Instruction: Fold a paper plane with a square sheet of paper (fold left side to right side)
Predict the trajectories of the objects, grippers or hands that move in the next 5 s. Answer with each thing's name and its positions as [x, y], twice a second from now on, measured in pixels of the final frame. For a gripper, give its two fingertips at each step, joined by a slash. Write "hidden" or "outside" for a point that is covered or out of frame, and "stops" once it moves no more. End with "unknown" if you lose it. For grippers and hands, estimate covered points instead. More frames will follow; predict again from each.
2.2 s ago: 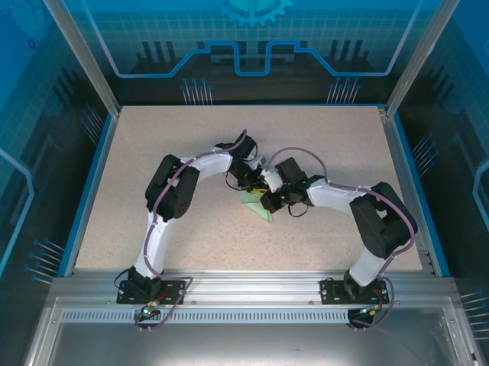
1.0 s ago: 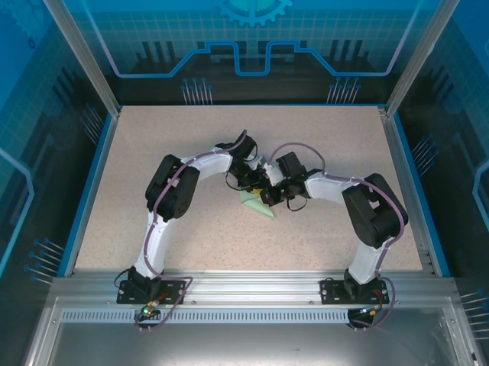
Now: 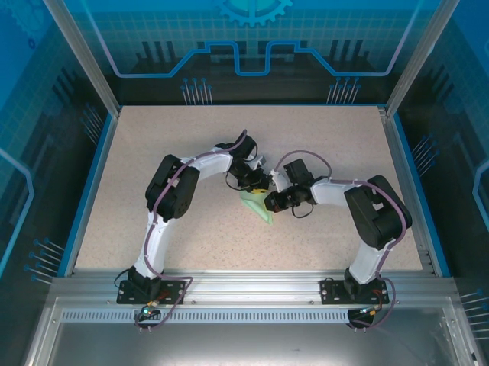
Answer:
robot's left gripper: [263, 193]/[267, 192] [263, 193]/[267, 192] [263, 193]/[267, 192] [263, 193]/[267, 192] [263, 193]/[267, 192] [263, 193]/[267, 192] [256, 187]/[265, 184] [248, 188]/[253, 186] [256, 199]/[260, 197] [252, 206]/[257, 204] [252, 206]/[257, 204]

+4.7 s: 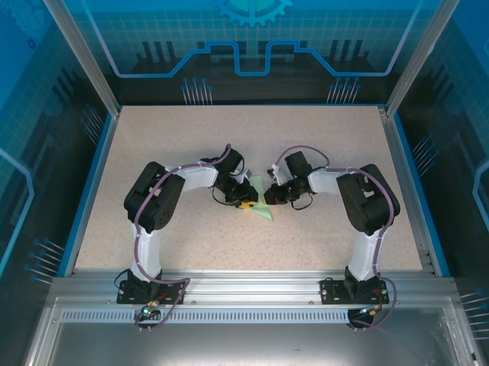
robot's left gripper: [252, 206]/[257, 204] [252, 206]/[257, 204] [252, 206]/[257, 204] [252, 206]/[257, 204] [252, 206]/[257, 204] [252, 204]/[257, 202] [255, 202]/[260, 201] [260, 217]/[264, 216] [260, 216]/[264, 215] [258, 208]/[262, 207] [258, 212]/[262, 211]
robot's right gripper: [264, 202]/[264, 202] [269, 195]/[274, 194] [262, 213]/[265, 213] [262, 218]/[266, 218] [263, 220]/[267, 221] [267, 222]/[268, 222] stops

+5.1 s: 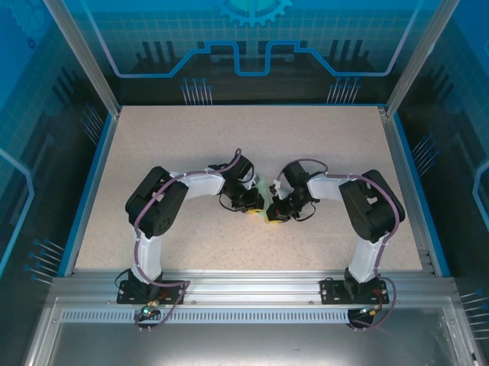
robot's left gripper: [258, 211]/[262, 210] [252, 207]/[256, 206] [236, 193]/[240, 192] [255, 212]/[259, 211] stops

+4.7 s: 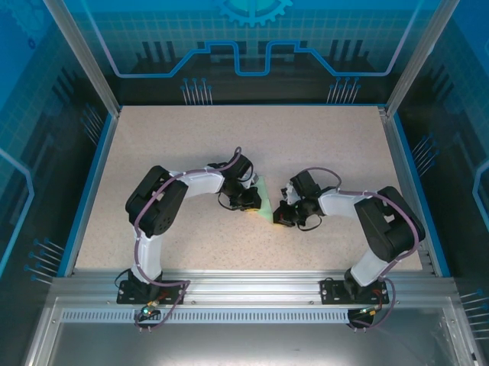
robot's left gripper: [256, 209]/[258, 209] [249, 204]/[258, 202] [234, 196]/[248, 191] [234, 204]/[249, 197] [238, 203]/[251, 197] [247, 197]/[251, 195] [248, 196]/[251, 195] [249, 193]/[253, 192] [249, 195]/[253, 193] [240, 193]/[252, 187] [230, 192]/[242, 186]
robot's right gripper: [275, 223]/[275, 223] [282, 225]/[284, 226] [273, 206]/[282, 206] [265, 200]/[272, 200] [267, 201]/[272, 201] [268, 199]/[276, 198] [263, 210]/[273, 205] [259, 215]/[269, 209] [261, 212]/[266, 209] stops

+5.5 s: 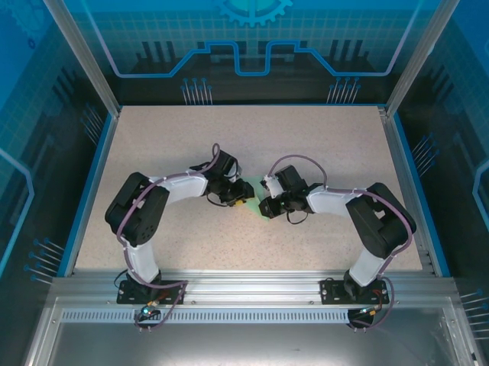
robot's left gripper: [245, 201]/[252, 198] [248, 201]/[255, 198] [250, 200]/[258, 197] [251, 200]/[258, 196] [251, 200]/[258, 196] [251, 200]/[259, 196] [251, 200]/[259, 196] [251, 200]/[259, 196] [251, 200]/[258, 197] [258, 190]/[264, 187] [258, 193]/[264, 191]
robot's right gripper: [261, 210]/[262, 209] [261, 211]/[263, 210] [262, 210]/[265, 209] [261, 200]/[266, 200] stops

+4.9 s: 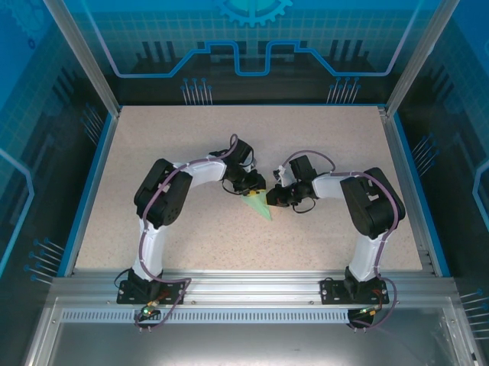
robot's left gripper: [258, 193]/[264, 191] [258, 193]/[264, 191] [258, 193]/[264, 191] [258, 194]/[264, 191] [260, 196]/[265, 194] [260, 196]/[265, 194] [260, 196]/[266, 194] [259, 195]/[265, 192] [255, 188]/[261, 185] [239, 169]/[246, 165] [242, 167]/[249, 165]
robot's right gripper: [266, 203]/[267, 203] [266, 196]/[269, 196] [261, 209]/[264, 209] [265, 214]/[267, 215] [268, 221]/[270, 221] [276, 233]/[278, 233] [264, 216]/[266, 216] [267, 218]/[268, 219] stops

